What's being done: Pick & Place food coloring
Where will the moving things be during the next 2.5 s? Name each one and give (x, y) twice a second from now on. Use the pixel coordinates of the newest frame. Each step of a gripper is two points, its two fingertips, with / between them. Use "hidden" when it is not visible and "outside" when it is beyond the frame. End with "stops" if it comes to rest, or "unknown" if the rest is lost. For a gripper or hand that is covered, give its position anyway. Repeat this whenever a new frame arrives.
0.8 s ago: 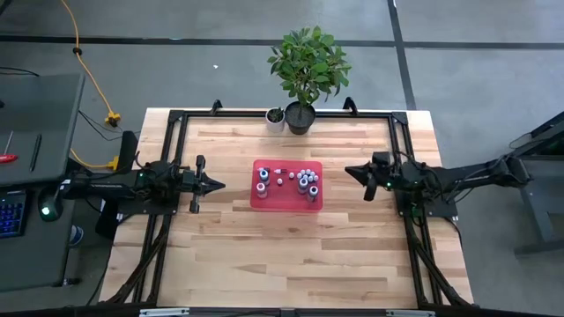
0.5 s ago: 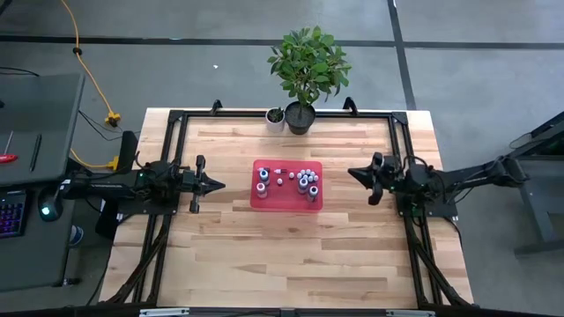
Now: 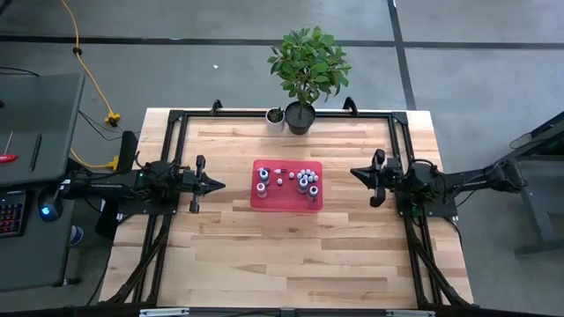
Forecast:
robot's right gripper: (349, 171)/(349, 171) (346, 191)/(346, 191) (349, 184)/(349, 184) stops

